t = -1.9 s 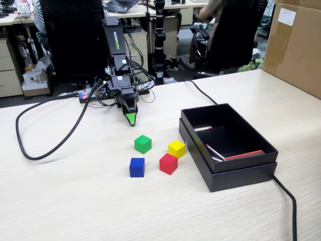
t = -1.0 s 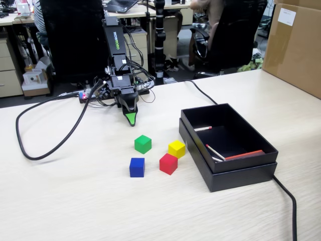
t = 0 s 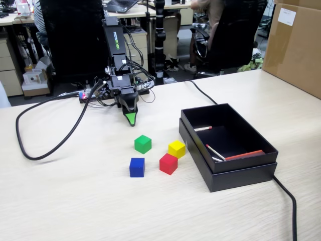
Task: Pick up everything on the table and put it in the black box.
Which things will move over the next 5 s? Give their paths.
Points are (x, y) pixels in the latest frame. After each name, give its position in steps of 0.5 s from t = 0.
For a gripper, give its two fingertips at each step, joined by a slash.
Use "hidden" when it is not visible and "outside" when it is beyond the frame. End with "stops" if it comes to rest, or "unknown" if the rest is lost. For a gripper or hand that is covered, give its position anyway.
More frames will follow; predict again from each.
green cube: (143, 144) (143, 144) (143, 144) (143, 144) (143, 144) (164, 137) (190, 128) (211, 128) (214, 132) stops
black gripper: (132, 126)/(133, 125) (132, 126)/(133, 125) (134, 118)/(139, 118) (137, 129)/(144, 135) (140, 139)/(150, 151) (161, 135)/(172, 146) (186, 127)/(197, 136) (207, 126)/(218, 134) (186, 110)/(201, 110) (163, 125)/(173, 130) (137, 163)/(138, 181)

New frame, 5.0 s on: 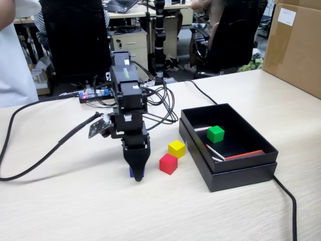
blue cube: (137, 167) (138, 159) (208, 100) (210, 126) (203, 135) (201, 139) stops
red cube: (169, 164) (169, 164) (169, 164) (169, 164) (169, 164) (169, 164) (168, 163) (166, 162) (180, 139) (212, 98) (215, 117)
black gripper: (137, 163)/(138, 181) (137, 157)/(137, 170) (204, 102)/(219, 104) (206, 125)/(217, 133) (203, 121)/(221, 125) (181, 113)/(199, 114) (158, 142)/(176, 150) (160, 153)/(173, 164) (176, 139)/(188, 147) (208, 102)/(222, 103) (210, 117)/(225, 123)

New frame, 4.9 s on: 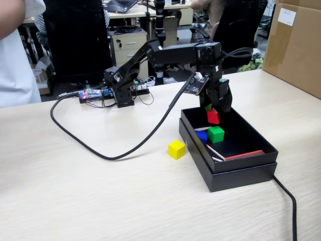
red cube: (215, 116) (215, 123) stops
yellow cube: (177, 150) (177, 150) (177, 150) (177, 150) (179, 147) (189, 136) (200, 125) (211, 132) (224, 149) stops
black gripper: (211, 116)/(224, 122) (209, 120)/(231, 129) (194, 129)/(214, 141) (180, 139)/(197, 153) (170, 145)/(185, 159) (183, 134)/(196, 146) (195, 124)/(207, 132) (198, 123)/(216, 128) (132, 89)/(136, 87) (125, 109)/(125, 105) (127, 116)/(128, 114)

